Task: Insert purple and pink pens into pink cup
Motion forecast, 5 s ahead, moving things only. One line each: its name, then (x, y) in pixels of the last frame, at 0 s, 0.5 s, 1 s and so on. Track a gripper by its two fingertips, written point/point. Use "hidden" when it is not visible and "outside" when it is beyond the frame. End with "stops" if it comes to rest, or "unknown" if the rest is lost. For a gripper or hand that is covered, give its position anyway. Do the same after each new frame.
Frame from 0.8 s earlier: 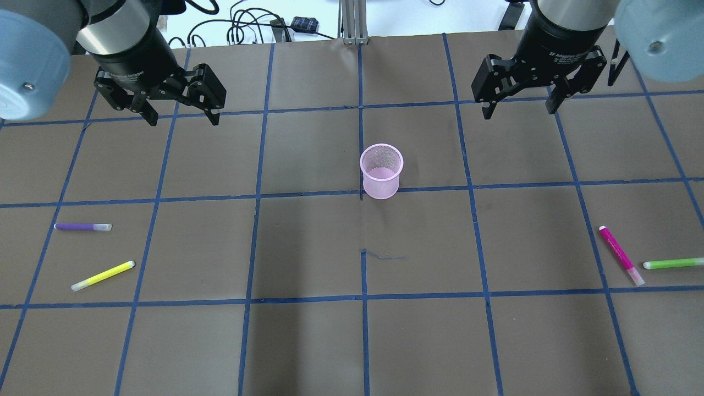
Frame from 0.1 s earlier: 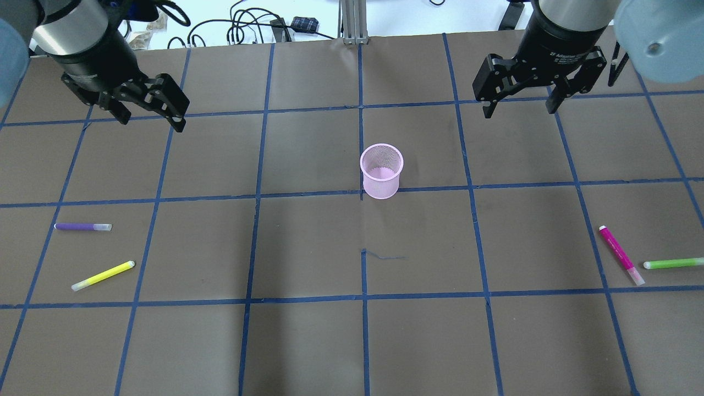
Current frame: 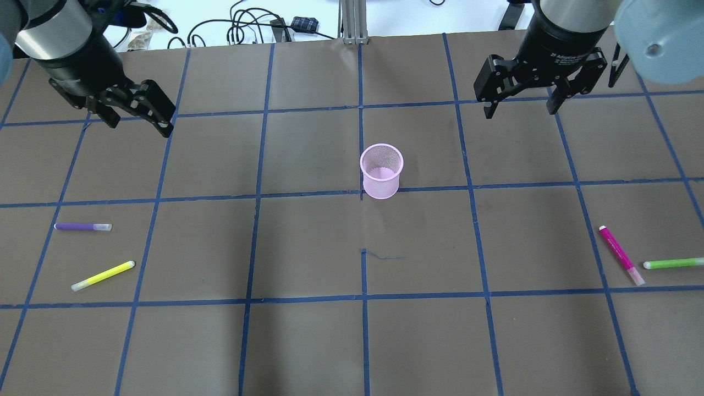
purple pen: (84, 227) (84, 227) (84, 227) (84, 227) (84, 227) (84, 227) (84, 225) (84, 223) (81, 218) (77, 202) (103, 183)
pink pen: (621, 255) (621, 255) (621, 255) (621, 255) (621, 255) (621, 255) (610, 231) (595, 200) (554, 167) (460, 138) (413, 136)
robot's left gripper: (120, 125)/(169, 133) (65, 139)/(106, 152) (31, 167)/(57, 185) (26, 178)/(38, 202) (41, 190)/(40, 222) (66, 208)/(56, 241) (76, 212)/(67, 240) (76, 220)/(73, 232) (69, 219)/(69, 222) (61, 208)/(60, 211) (88, 191)/(88, 193)
robot's right gripper: (489, 114)/(546, 111) (505, 131)/(558, 128) (564, 184)/(604, 172) (581, 226)/(616, 209) (593, 236)/(627, 223) (593, 240)/(623, 228) (598, 238)/(616, 232) (608, 207)/(615, 204) (543, 139)/(550, 137) (446, 111)/(455, 109) (408, 114)/(416, 111)

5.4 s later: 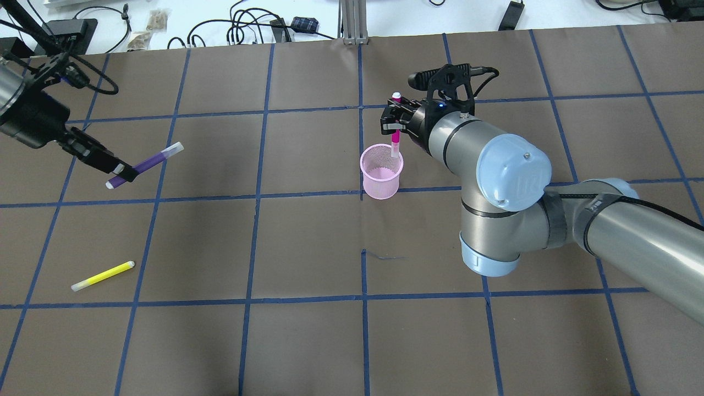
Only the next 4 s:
purple pen: (144, 165) (203, 137) (271, 123) (323, 130) (367, 141) (382, 147) (382, 153) (383, 161) (385, 169)
pink pen: (396, 125) (387, 134) (380, 159) stops
robot's left gripper: (134, 176)/(135, 178) (194, 150)/(198, 150) (271, 135)/(275, 133) (323, 138)/(326, 135) (385, 149)/(387, 145) (397, 160)/(399, 156) (393, 162)/(396, 157) (384, 162)/(395, 139) (340, 127)/(356, 98)
robot's right gripper: (392, 103)/(400, 101) (384, 112)/(392, 110) (381, 116)/(394, 115) (395, 91)/(434, 92) (450, 82)/(490, 83) (488, 103)/(534, 99) (497, 115)/(546, 109) (497, 114)/(546, 108) (487, 103)/(539, 97)

